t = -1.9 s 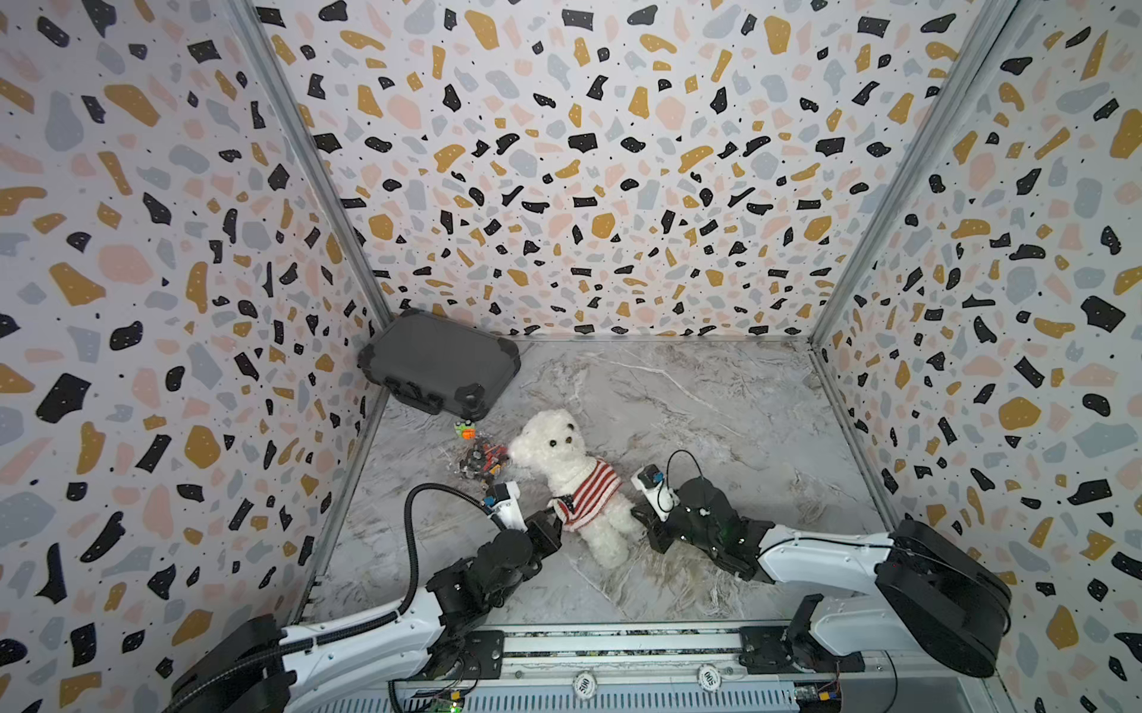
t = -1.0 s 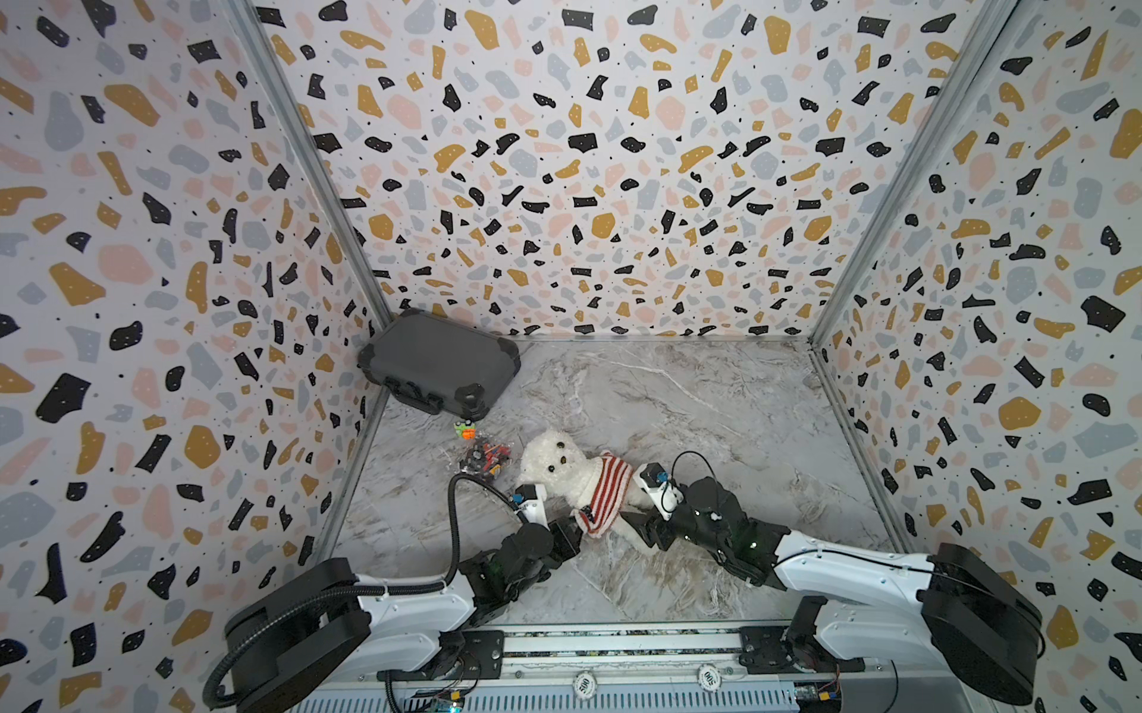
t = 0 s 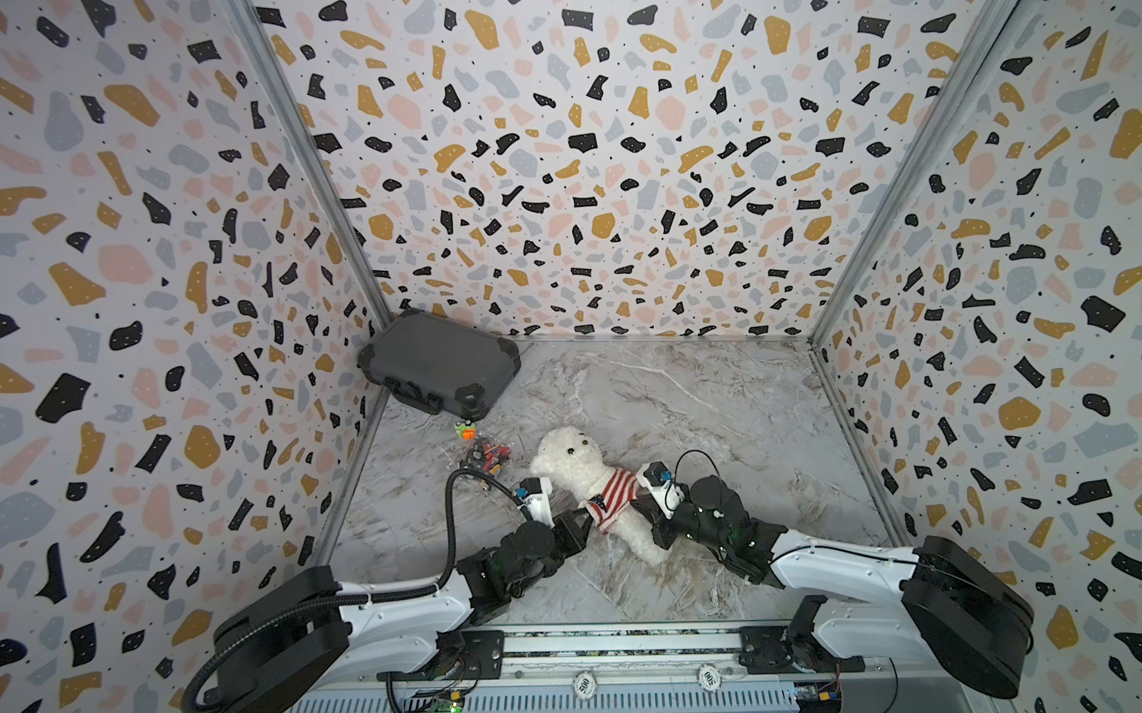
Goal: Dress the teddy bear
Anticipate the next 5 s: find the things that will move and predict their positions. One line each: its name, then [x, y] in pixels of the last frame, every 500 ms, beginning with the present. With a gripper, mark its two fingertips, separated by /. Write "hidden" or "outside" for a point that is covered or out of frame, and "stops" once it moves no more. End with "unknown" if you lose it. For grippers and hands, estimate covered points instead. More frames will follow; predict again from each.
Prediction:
robot's left gripper: [593, 512]/[594, 512] [594, 516]/[594, 515] [588, 526]/[588, 526] [592, 530]/[593, 530] [593, 531]/[593, 531] [583, 541]/[597, 543] [606, 534]/[623, 535] [606, 535]/[622, 536] [610, 534]/[621, 535] [603, 539]/[603, 539] [587, 543]/[588, 543]

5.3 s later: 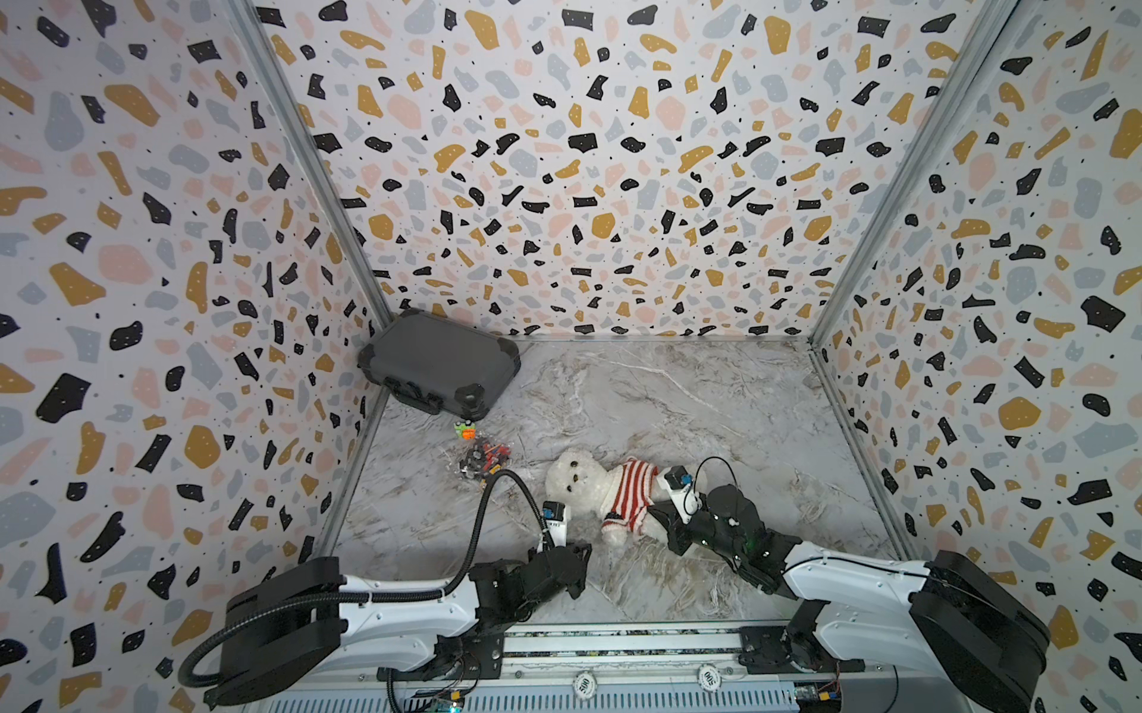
red and white striped sweater: [630, 496] [630, 494] [630, 494] [622, 500] [617, 505] [610, 508] [610, 508] [612, 509] [611, 513] stops
robot's left gripper: [574, 546]/[590, 548] [592, 542]/[612, 545] [611, 544]/[614, 544] [589, 544]/[590, 544] [583, 543]/[584, 543] [580, 547]/[581, 547] [585, 544]/[586, 544] [586, 543]/[587, 543] [589, 538]/[590, 538] [584, 543]/[585, 544] [578, 548]/[579, 549]
robot's right gripper: [649, 508]/[649, 507] [645, 513]/[645, 512] [644, 513]/[645, 512] [652, 504]/[652, 504] [646, 510]/[650, 507] [615, 502]/[631, 481] [593, 516]/[605, 493] [605, 496]/[606, 495] [619, 493]/[620, 492] [607, 498]/[620, 481] [594, 506]/[605, 489]

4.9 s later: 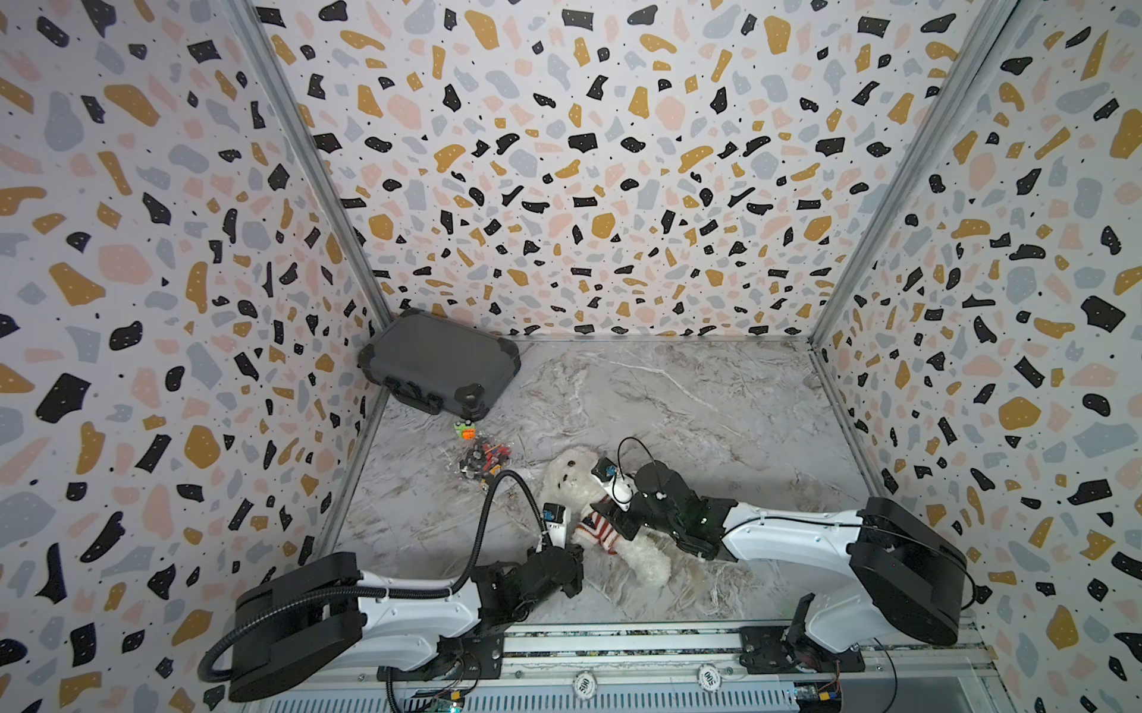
white teddy bear: [605, 510] [610, 514] [615, 519] [621, 524] stops
robot's left gripper: [580, 547]/[581, 547] [577, 547]/[578, 547] [578, 544]/[579, 544] [576, 540]/[577, 540] [573, 542]/[585, 544] [576, 533]/[593, 534] [578, 525]/[591, 525] [578, 520]/[579, 520] [575, 519]/[583, 519] [576, 505]/[605, 508] [605, 512]/[623, 514]
robot's right gripper: [592, 505]/[604, 487] [604, 494]/[606, 490] [615, 488]/[615, 487] [629, 484]/[629, 483] [629, 484]/[629, 483] [630, 484]/[631, 483] [630, 485]/[630, 485] [630, 486]/[630, 485] [628, 490]/[634, 484] [638, 485]/[649, 474] [642, 514]/[650, 505]

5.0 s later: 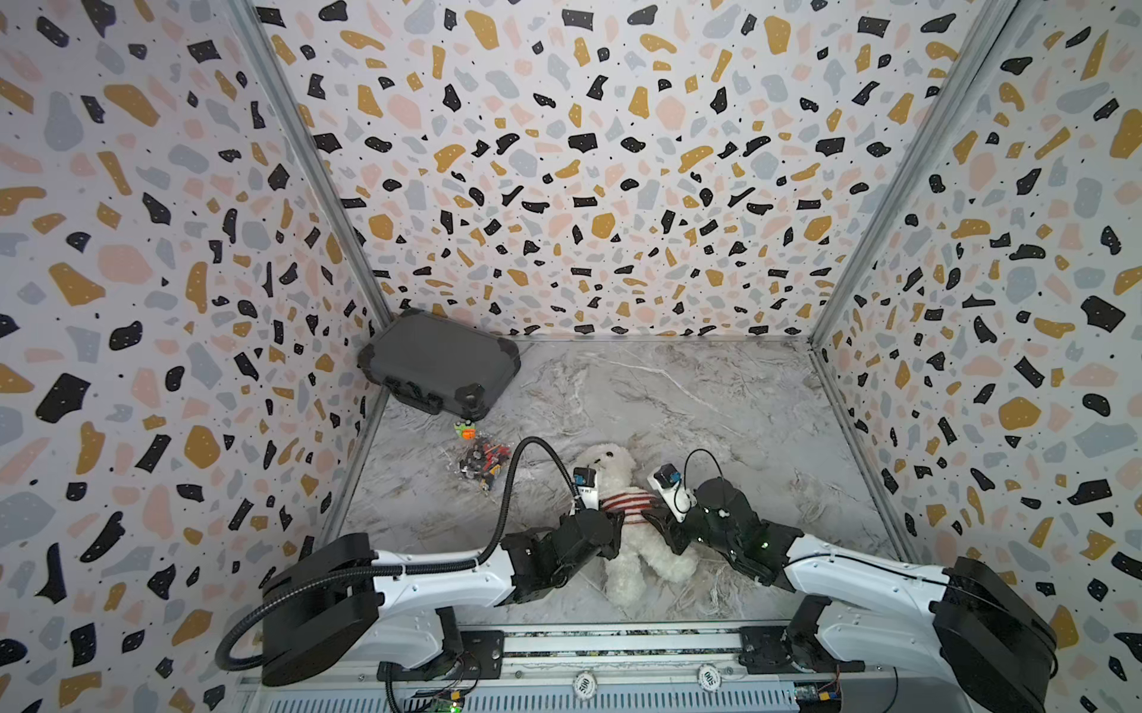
robot's right gripper: [642, 514]/[650, 505] [631, 532]/[637, 525] [654, 500]/[660, 495] [663, 514]/[669, 510] [638, 527]/[644, 521] [639, 523]/[645, 517] [655, 534]/[659, 530] [652, 544]/[652, 543] [638, 532]/[639, 531] [631, 526]/[636, 520] [627, 521]/[633, 513]

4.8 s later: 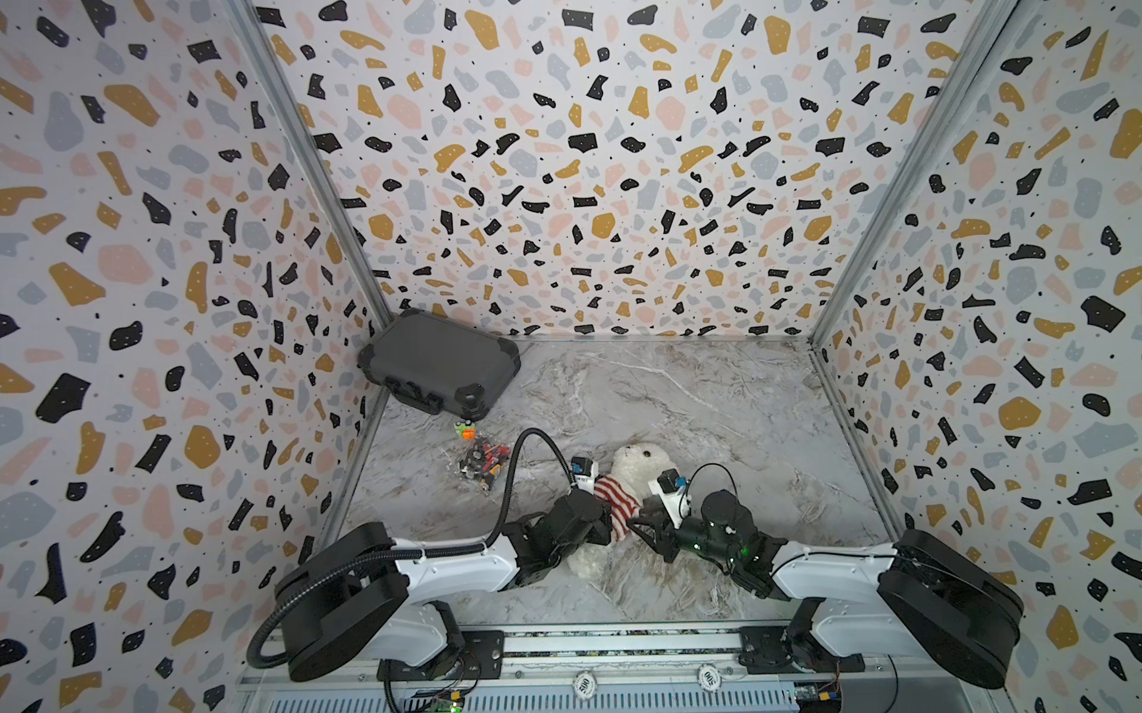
robot's left gripper: [609, 506]/[610, 506] [610, 508]/[611, 508] [612, 509]/[612, 509] [612, 510]/[613, 510] [612, 509]/[612, 510] [611, 506]/[612, 506] [617, 505]/[617, 505] [617, 504]/[617, 504] [599, 504]/[599, 504] [589, 494]/[615, 499] [611, 516]/[627, 518]
robot's right gripper: [627, 522]/[633, 514] [644, 523]/[649, 516] [659, 538]/[659, 538] [650, 542]/[650, 542] [636, 529]/[639, 527] [625, 516]/[633, 508] [631, 505]/[638, 499] stops

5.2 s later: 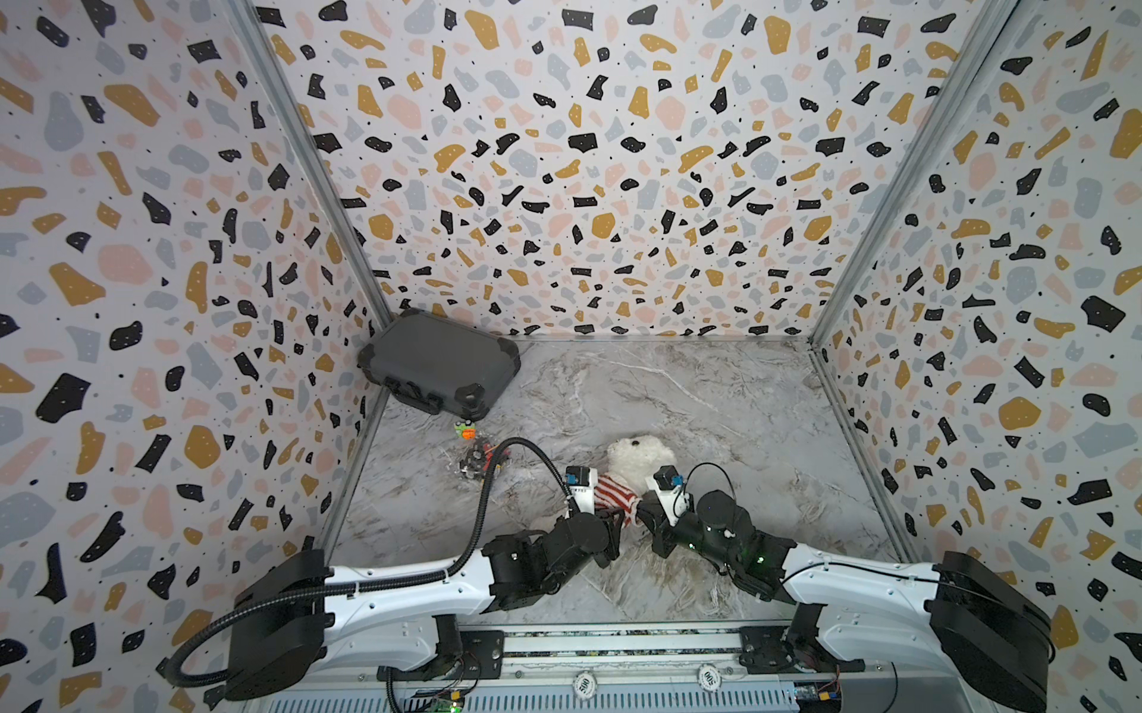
robot's left gripper: [609, 511]/[623, 512] [614, 508]/[615, 508] [595, 496]/[596, 495] [578, 492]/[579, 492] [590, 496]/[590, 496] [594, 498]/[594, 498] [597, 498]/[597, 498] [598, 499]/[598, 499] [597, 498]/[597, 498] [588, 517]/[588, 517] [584, 518]/[593, 518]
robot's right gripper: [631, 506]/[631, 505] [631, 508]/[632, 507] [638, 507]/[639, 506] [640, 521]/[640, 520] [633, 528]/[636, 523] [633, 533]/[644, 510] [616, 551]/[625, 524] [604, 538]/[610, 522] [608, 528]/[609, 527] [631, 516]/[631, 515] [639, 525]/[640, 524]

